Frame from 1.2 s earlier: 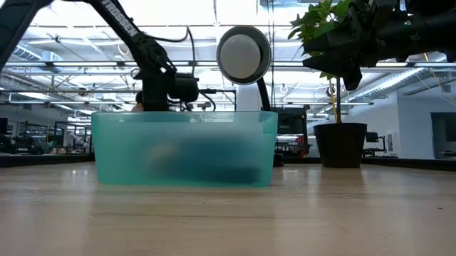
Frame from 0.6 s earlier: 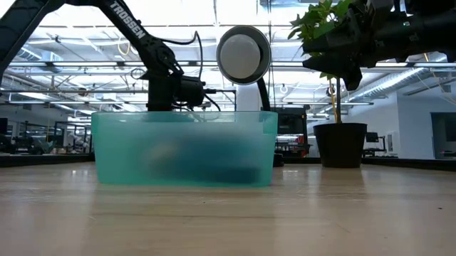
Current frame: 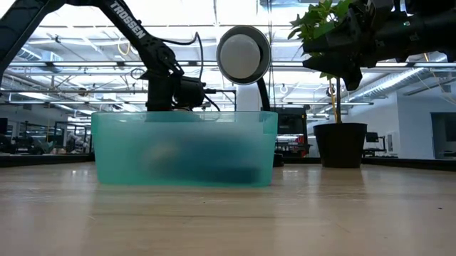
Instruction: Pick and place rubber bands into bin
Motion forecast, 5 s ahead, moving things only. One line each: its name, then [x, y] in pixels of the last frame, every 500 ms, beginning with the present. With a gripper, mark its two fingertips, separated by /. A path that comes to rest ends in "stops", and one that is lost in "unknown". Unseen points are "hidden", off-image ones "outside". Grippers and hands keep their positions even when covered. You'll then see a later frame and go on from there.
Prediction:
thin dark rubber band: hidden hidden [151, 102] [168, 67] [185, 60] [193, 97] hidden hidden hidden hidden hidden
robot's left gripper: [152, 169]/[152, 169] [149, 140]/[149, 140] [152, 80]/[152, 80] [171, 0]/[171, 0] [191, 20]/[191, 20] [205, 109]/[205, 109] [201, 138]/[201, 138] [178, 137]/[177, 136] [184, 44]/[182, 39] [147, 14]/[144, 8] [117, 25]/[114, 19]
robot's right gripper: [302, 49]/[302, 62] [303, 50]/[302, 63] [303, 50]/[302, 63] [304, 48]/[302, 62] [304, 47]/[302, 61] [305, 47]/[303, 61] [305, 48]/[303, 62] [305, 48]/[303, 62] [308, 37]/[305, 51] [326, 37]/[321, 49] [348, 37]/[341, 51]

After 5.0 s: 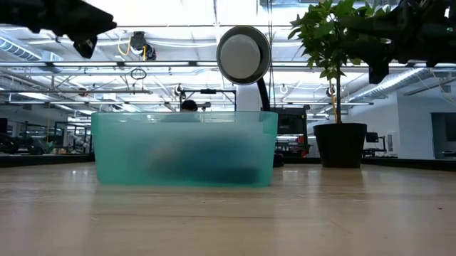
robot's left gripper: [118, 25]/[115, 18] [106, 37]/[102, 30] [107, 40]/[104, 34] [112, 54]/[108, 49] [114, 69]/[111, 64] stops
robot's right gripper: [348, 37]/[340, 51] [352, 35]/[344, 48] [361, 30]/[353, 44] [361, 30]/[353, 44] [358, 38]/[351, 51] [357, 61]/[350, 70] stops

